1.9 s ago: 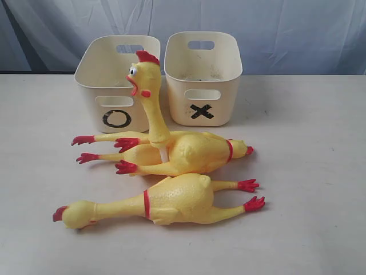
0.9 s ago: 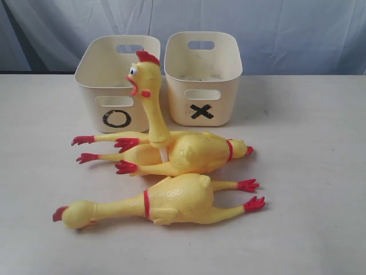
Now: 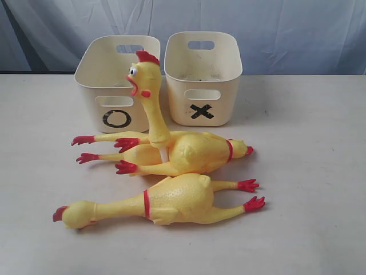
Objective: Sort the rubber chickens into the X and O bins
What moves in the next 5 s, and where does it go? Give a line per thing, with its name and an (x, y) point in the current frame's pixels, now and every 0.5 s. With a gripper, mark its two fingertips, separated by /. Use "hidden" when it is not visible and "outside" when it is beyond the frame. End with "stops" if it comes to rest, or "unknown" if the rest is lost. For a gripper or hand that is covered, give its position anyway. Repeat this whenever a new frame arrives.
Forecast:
robot's right gripper: outside outside outside outside (333, 172)/(333, 172) (296, 162)/(296, 162) (258, 147)/(258, 147) (205, 115)/(205, 115) (171, 122)/(174, 119) (148, 130)/(182, 109) (135, 120)/(170, 102)

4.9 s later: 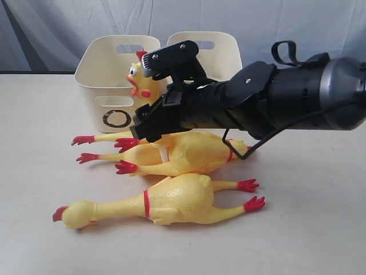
rubber chicken head and neck: (150, 100) (152, 100) (154, 100) (152, 62) (193, 11) hidden (209, 33) (206, 42) (211, 60) (219, 68) (224, 70)
robot's right gripper: (137, 120)/(172, 103) (137, 119)/(165, 106) (145, 117)/(155, 112) (141, 73)/(151, 69) outside (174, 1)/outside (204, 8)/(213, 5) (195, 42)/(203, 39) (188, 44)/(221, 33) (190, 30)/(226, 19) (186, 16)/(223, 5)

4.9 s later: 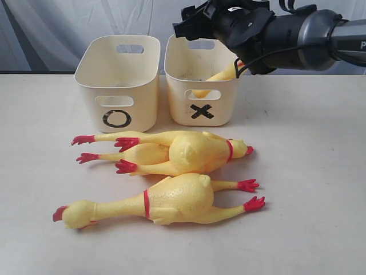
headless rubber chicken body: (185, 153) (185, 153) (185, 153) (185, 154) (184, 157) (182, 154) (163, 104) (145, 48) (174, 38) (191, 28) (189, 54)
robot's right gripper: (190, 15)/(228, 4) (153, 31)/(188, 16) (160, 119)/(178, 89) (146, 152)/(151, 118) (146, 150)/(148, 133) (146, 140)/(147, 132) (124, 82)/(127, 73) outside outside outside outside

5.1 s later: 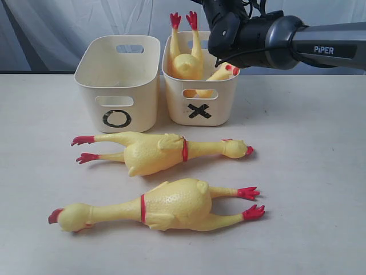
robot's left gripper: outside outside outside outside outside outside outside outside outside outside (31, 87)/(31, 87)
robot's right gripper: outside outside outside (165, 42)/(166, 42) (178, 63)/(179, 62) (181, 66)/(181, 66) (198, 98)/(199, 97) (224, 109)/(224, 109) (274, 188)/(274, 187) (319, 213)/(319, 212) (330, 237)/(330, 235)

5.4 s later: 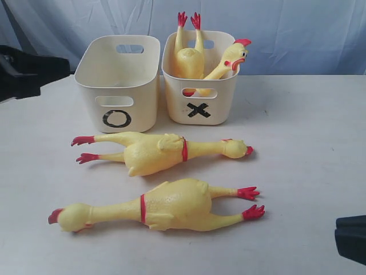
whole rubber chicken: (160, 151) (160, 151) (160, 151) (160, 151) (160, 151) (160, 151) (160, 151) (160, 151) (160, 151) (160, 151) (152, 143)
robot's left gripper: (68, 67)/(68, 67) (142, 90)/(142, 90) (143, 78)/(166, 91) (143, 96)/(165, 114) (164, 105)/(179, 125) (189, 114)/(200, 133) (202, 124)/(211, 147) (200, 131)/(207, 154) (201, 132)/(207, 155) (200, 150)/(204, 170) (194, 155)/(195, 168)

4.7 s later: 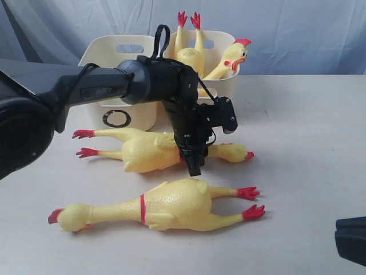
whole rubber chicken: (159, 150) (146, 137) (130, 118) (94, 74) (42, 22) (23, 5) hidden hidden hidden (77, 3) (77, 5)
robot's left gripper: (199, 151)/(201, 165) (187, 153)/(189, 165) (179, 118)/(184, 130) (161, 54)/(169, 68) outside outside outside outside outside outside outside

